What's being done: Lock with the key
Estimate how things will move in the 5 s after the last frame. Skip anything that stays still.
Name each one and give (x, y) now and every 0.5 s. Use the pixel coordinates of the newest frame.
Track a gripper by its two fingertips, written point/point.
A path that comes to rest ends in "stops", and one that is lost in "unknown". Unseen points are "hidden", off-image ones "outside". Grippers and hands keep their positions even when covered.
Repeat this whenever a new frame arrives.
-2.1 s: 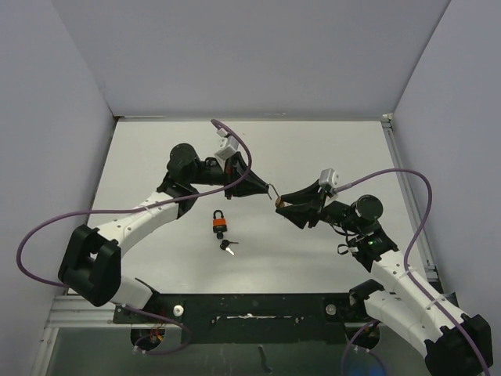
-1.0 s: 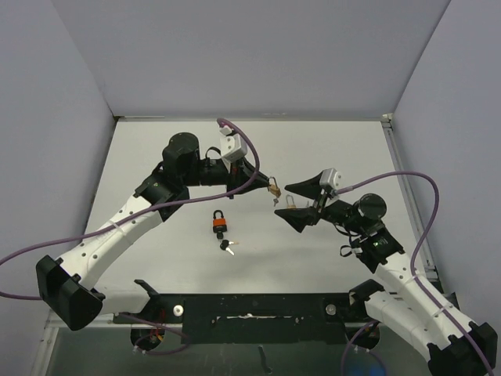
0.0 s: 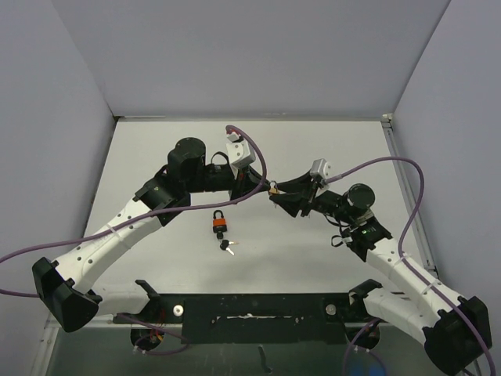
small brass padlock: (273, 190) (273, 188) (276, 186) (283, 181) (290, 176) (291, 182) (282, 190) stops
small silver keys: (275, 203) (273, 203) (275, 201) (282, 197) (289, 193) (287, 199) (281, 209) hidden (281, 209) stops
robot's left gripper: (270, 184)/(271, 186) (270, 184)/(271, 186) (270, 180)/(272, 186) (270, 183)/(272, 192) (267, 182)/(269, 194) (272, 176)/(274, 186) (277, 174)/(278, 185) (277, 177)/(278, 185) (280, 183)/(280, 187) stops
robot's right gripper: (270, 196)/(274, 186) (266, 195)/(269, 189) (265, 197)/(267, 193) (268, 201)/(270, 196) (282, 185)/(284, 181) (283, 190)/(284, 185) (275, 198)/(276, 193) (274, 199)/(275, 194) stops

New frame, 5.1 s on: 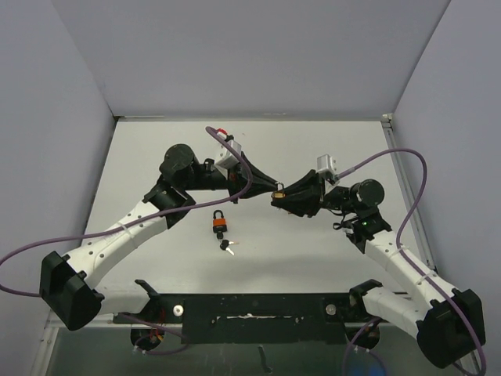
small brass padlock: (279, 193) (280, 193) (280, 188) (281, 183) (284, 179) (286, 176) (288, 171) (287, 173) (285, 182) (281, 180) (275, 174)
small silver keys: (280, 207) (280, 209) (281, 204) (281, 199) (285, 194) hidden (289, 186) hidden (288, 198) (284, 196) (279, 189)
robot's left gripper: (278, 184)/(278, 186) (278, 184)/(278, 186) (279, 180)/(279, 183) (282, 178)/(282, 181) (283, 174)/(283, 177) (285, 173)/(285, 175) (288, 171)/(288, 174) (284, 171)/(285, 173) (283, 180)/(284, 183) (275, 168)/(276, 169) (271, 165)/(272, 167)
robot's right gripper: (271, 201)/(272, 196) (273, 200)/(274, 194) (274, 193)/(274, 187) (273, 189)/(274, 183) (278, 182)/(280, 176) (280, 179)/(282, 173) (280, 175)/(283, 169) (278, 177)/(280, 171) (283, 186)/(292, 165) (285, 193)/(297, 173) (278, 194)/(290, 178)

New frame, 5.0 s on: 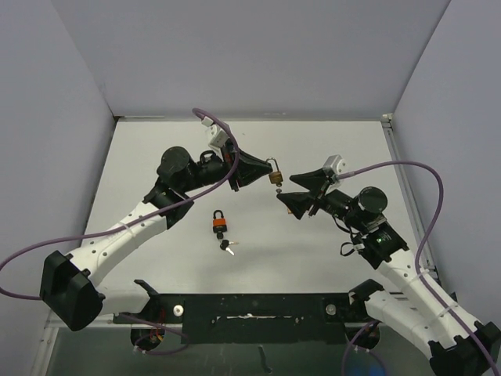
small brass padlock: (275, 174) (276, 173) (269, 159) (258, 149) (255, 184) (253, 209) (254, 209) (254, 209) (254, 208) (254, 208) hidden
small silver keys: (279, 189) (280, 185) (277, 182) (274, 189) (268, 193) (264, 198) (263, 203) (263, 213) (265, 209) (265, 209) hidden
robot's left gripper: (271, 166)/(272, 167) (272, 165)/(273, 167) (265, 151)/(265, 152) (252, 139)/(253, 140) (253, 188)/(254, 188) (251, 202)/(252, 203) (248, 204)/(252, 204) (247, 203)/(252, 203) (243, 182)/(249, 183) (234, 183)/(241, 185) (214, 188)/(221, 189)
robot's right gripper: (278, 194)/(289, 178) (275, 183)/(276, 181) (273, 185)/(274, 183) (272, 195)/(274, 193) (270, 203)/(271, 202) (263, 207)/(265, 206) (262, 211)/(265, 209) (262, 207)/(268, 205) (262, 192)/(285, 183) (268, 196)/(293, 187) (243, 216)/(268, 201)

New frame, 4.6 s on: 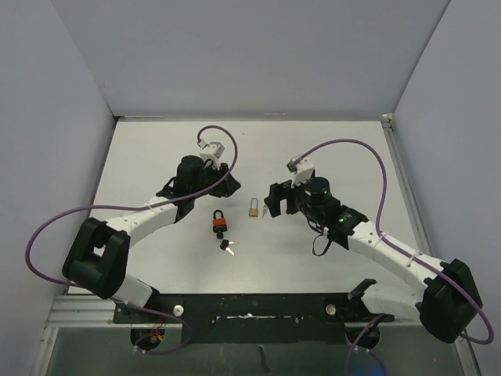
orange and black padlock: (219, 222) (219, 222) (219, 222) (218, 223) hidden (213, 223) (234, 219) (238, 208) (264, 199) (281, 192) (283, 192)
black-headed keys: (226, 245) (226, 245) (226, 245) (226, 245) (226, 245) (226, 244) (242, 239) (250, 229) (280, 224) hidden hidden
robot's left gripper: (232, 183)/(239, 185) (208, 192)/(215, 192) (191, 205)/(199, 203) (186, 208)/(195, 206) (185, 210)/(194, 208) (186, 209)/(195, 207) (189, 208)/(197, 206) (200, 195)/(207, 195) (230, 167)/(236, 171) (257, 170)/(262, 176) (264, 178)/(268, 184)
robot's right gripper: (265, 200)/(290, 189) (239, 218)/(263, 203) (211, 218)/(235, 203) (208, 224)/(232, 211) (208, 229)/(231, 215) (215, 226)/(224, 221) (233, 229)/(243, 223) (231, 212)/(239, 203) (262, 204)/(271, 194) (275, 196)/(285, 185) (278, 197)/(288, 186)

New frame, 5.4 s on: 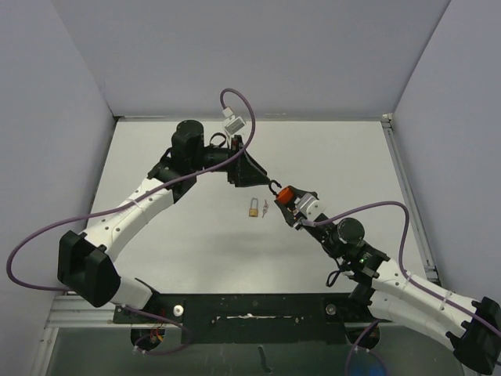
orange and black padlock: (283, 193) (283, 193) (283, 194) (282, 194) (283, 194) (280, 193) (269, 184) (259, 171) (257, 172) (258, 172) (263, 172)
black-headed keys: hidden hidden hidden hidden hidden hidden (277, 197) (266, 184) (262, 187) (263, 188) (268, 188)
robot's left gripper: (268, 174)/(270, 180) (270, 183)/(274, 188) (272, 184)/(275, 188) (276, 186)/(277, 187) (276, 186)/(277, 188) (278, 187)/(278, 189) (266, 176)/(268, 177) (259, 156)/(260, 158) (256, 162)/(257, 164) (258, 159)/(259, 161) (263, 160)/(264, 162)
robot's right gripper: (276, 198)/(287, 187) (276, 198)/(286, 187) (276, 199)/(286, 188) (275, 199)/(285, 188) (275, 199)/(286, 188) (276, 199)/(286, 189) (272, 199)/(299, 175) (287, 199)/(311, 186) (277, 200)/(298, 186) (272, 203)/(290, 183) (272, 200)/(282, 185)

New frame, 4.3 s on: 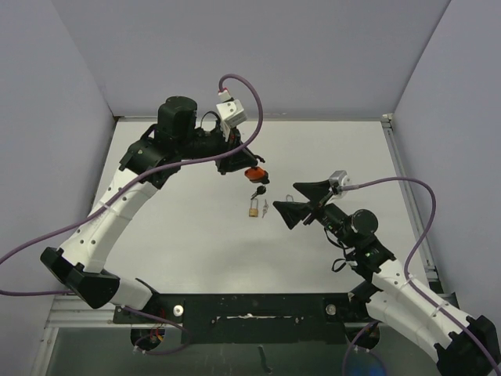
orange and black padlock: (256, 172) (261, 172) (266, 173) (271, 179) (273, 181) (275, 180) (277, 178) (279, 179) (276, 187) (281, 192) (287, 191)
black-headed keys: (261, 188) (266, 188) (272, 189) (278, 193) (281, 193) hidden hidden hidden (283, 215) (290, 217) (294, 215)
robot's left gripper: (257, 160)/(258, 162) (261, 160)/(262, 162) (268, 162)/(269, 164) (275, 168)/(276, 170) (276, 169)/(277, 172) (277, 169)/(278, 171) (280, 166)/(281, 169) (281, 166)/(282, 169) (256, 135)/(262, 149) (246, 142)/(244, 162) (261, 143)/(258, 163)
robot's right gripper: (274, 201)/(294, 183) (271, 200)/(285, 181) (272, 207)/(288, 181) (267, 196)/(286, 168) (264, 194)/(281, 170) (264, 189)/(276, 171) (267, 184)/(272, 176) (270, 185)/(276, 177) (268, 195)/(272, 186) (275, 200)/(275, 190) (280, 201)/(281, 191)

